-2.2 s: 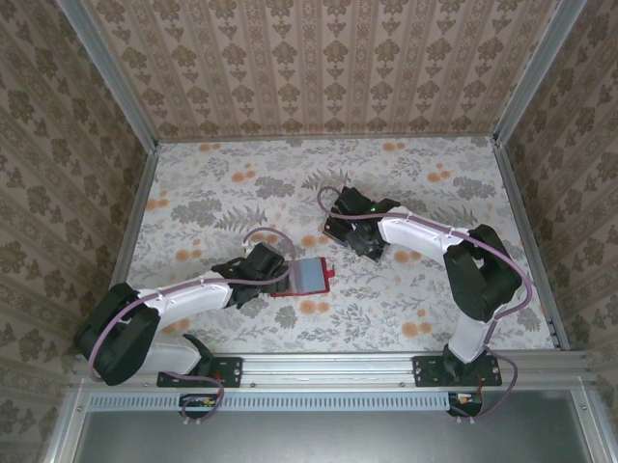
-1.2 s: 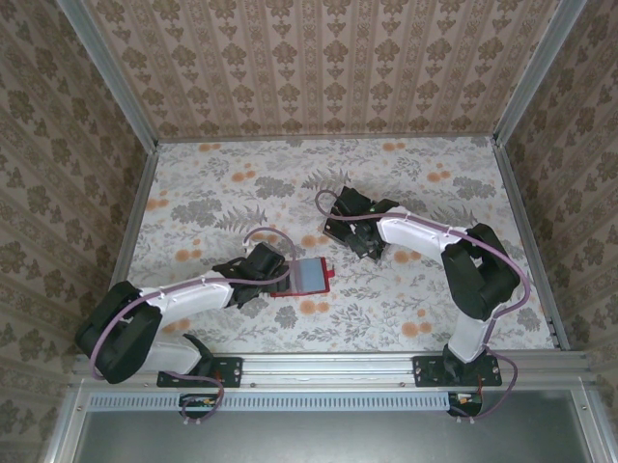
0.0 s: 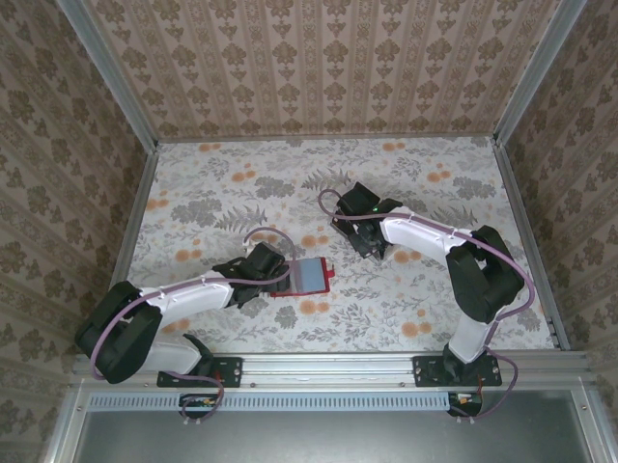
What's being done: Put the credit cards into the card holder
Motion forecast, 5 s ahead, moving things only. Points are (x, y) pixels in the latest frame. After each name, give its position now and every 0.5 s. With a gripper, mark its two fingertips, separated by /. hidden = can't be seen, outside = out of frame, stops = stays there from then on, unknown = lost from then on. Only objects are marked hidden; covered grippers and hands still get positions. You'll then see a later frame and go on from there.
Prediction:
black credit card: (369, 248) (369, 245) (349, 246) (311, 261) (304, 269) (307, 274) (308, 274) (307, 273) (305, 270) (304, 267) (304, 265)
robot's left gripper: (247, 274)/(280, 274) (247, 274)/(280, 274) (245, 270)/(278, 270) (244, 267)/(278, 268) (247, 270)/(281, 272) (250, 273)/(284, 277) (247, 278)/(280, 283) (238, 284)/(271, 287) (238, 284)/(271, 286) (242, 271)/(277, 274) (243, 273)/(277, 278)
robot's right gripper: (369, 245)/(374, 242) (371, 244)/(372, 243) (355, 233)/(356, 233) (315, 263)/(316, 263) (307, 268)/(307, 268) (313, 273)/(314, 273) (314, 274)/(315, 274) (314, 272)/(315, 273) (309, 268)/(310, 268) stops

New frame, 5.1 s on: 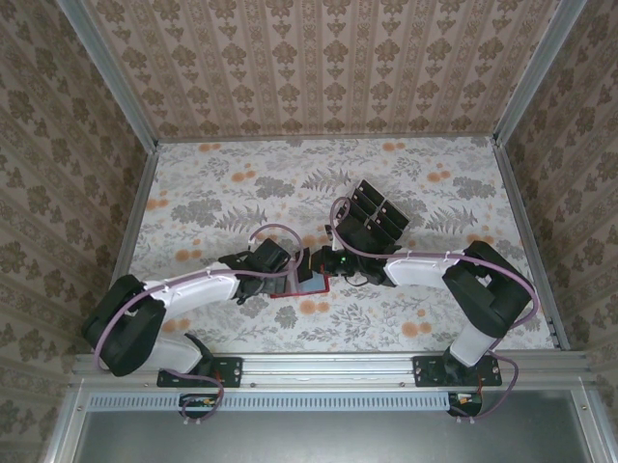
black credit card: (304, 264) (303, 268) (301, 269) (300, 270) (300, 272) stops
robot's right gripper: (310, 263)/(311, 264) (309, 266)/(309, 266) (308, 267)/(309, 268) (307, 268)/(307, 268) (307, 271)/(308, 271) stops

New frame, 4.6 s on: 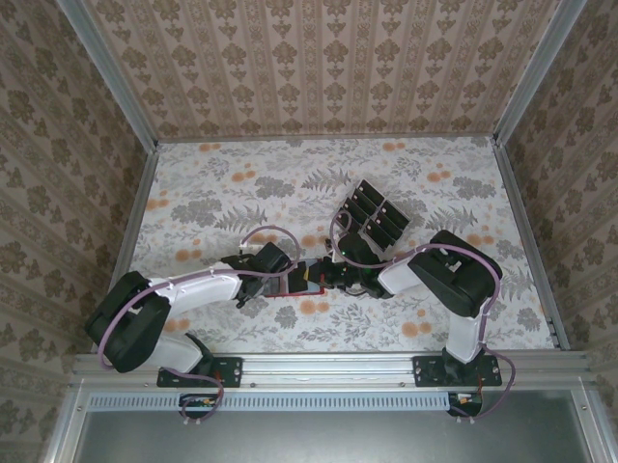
black credit card: (297, 277) (296, 275) (296, 275) (296, 275) (296, 276) (293, 276) (291, 277) (290, 277) (289, 278) (286, 279) (284, 279)
robot's left gripper: (232, 279)/(266, 280) (232, 279)/(266, 280) (232, 279)/(266, 280) (233, 279)/(266, 280) (233, 279)/(267, 280) (233, 279)/(267, 280) (226, 277)/(261, 276) (224, 275)/(259, 271) (218, 281)/(253, 276) (218, 288)/(253, 284) (222, 288)/(256, 283)
robot's right gripper: (306, 276)/(306, 276) (305, 273)/(306, 274) (305, 273)/(305, 274) (305, 274)/(305, 275) (304, 275)/(305, 276) (300, 275)/(300, 276) (298, 276)/(298, 277) (291, 272)/(301, 275) (297, 266)/(304, 265) (298, 276)/(302, 276) (288, 280)/(292, 279)

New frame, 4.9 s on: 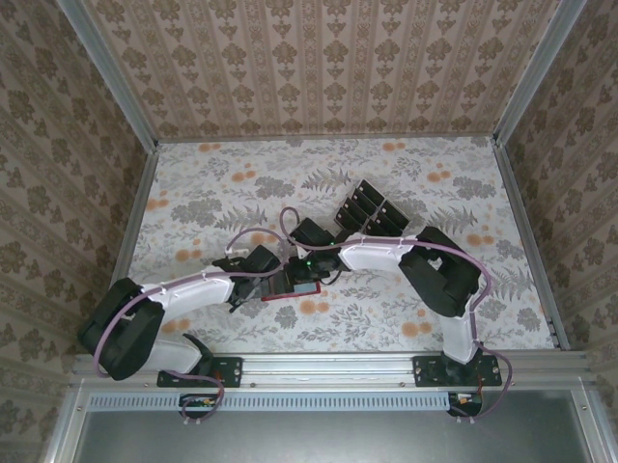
robot's left gripper: (222, 288)/(256, 284) (224, 288)/(258, 283) (223, 284)/(257, 281) (224, 274)/(258, 270) (224, 279)/(258, 276) (227, 281)/(261, 278) (229, 281)/(262, 278) (222, 265)/(256, 260) (233, 257)/(267, 253) (240, 261)/(274, 259) (240, 259)/(274, 257)
robot's right gripper: (291, 280)/(295, 279) (282, 282)/(287, 281) (291, 279)/(302, 278) (299, 272)/(308, 271) (300, 276)/(301, 276) (298, 282)/(299, 282) (293, 283)/(294, 283) (318, 223)/(332, 220) (353, 226)/(366, 221) (371, 228)/(382, 223) (375, 231)/(383, 227)

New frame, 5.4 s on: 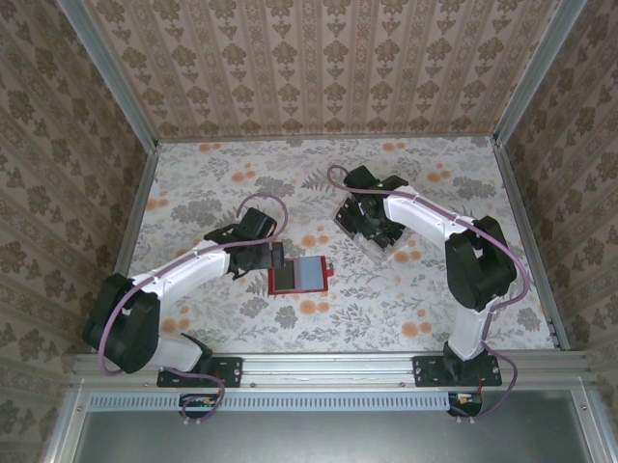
robot's left gripper: (240, 258)/(274, 256) (241, 256)/(275, 254) (237, 259)/(270, 255) (232, 267)/(266, 263) (239, 273)/(272, 270) (241, 275)/(275, 273) (240, 271)/(274, 268) (248, 274)/(282, 275) (260, 275)/(293, 280) stops
robot's right gripper: (371, 232)/(380, 228) (332, 234)/(345, 227) (303, 258)/(316, 252) (304, 266)/(318, 261) (304, 268)/(318, 264) (302, 271)/(316, 267) (296, 272)/(309, 269) (290, 271)/(304, 269) (288, 270)/(302, 268) (288, 270)/(302, 269) (293, 264)/(307, 263)

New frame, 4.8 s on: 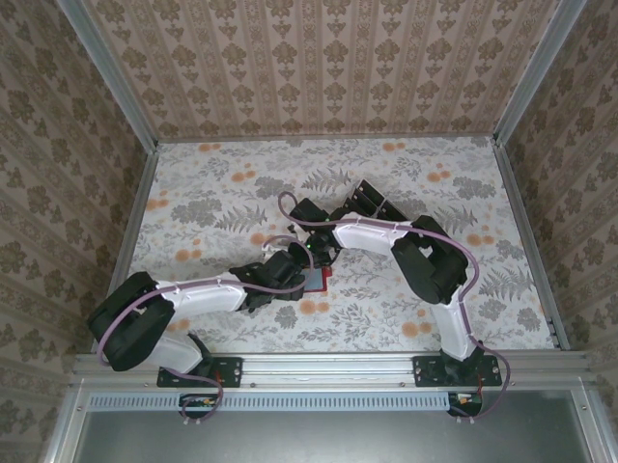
robot's left gripper: (262, 278)/(295, 282) (261, 279)/(294, 282) (261, 279)/(294, 282) (261, 279)/(294, 282) (249, 269)/(283, 267) (225, 269)/(260, 261) (223, 270)/(257, 261) (224, 274)/(258, 266) (234, 267)/(268, 261) (237, 268)/(271, 264) (238, 270)/(272, 265)
robot's right gripper: (289, 269)/(303, 267) (297, 258)/(311, 258) (298, 261)/(313, 261) (296, 263)/(310, 264) (290, 264)/(304, 265) (269, 262)/(283, 262) (265, 268)/(279, 268) (279, 235)/(293, 235) (351, 211)/(366, 208) (368, 224)/(380, 219) (374, 234)/(384, 229)

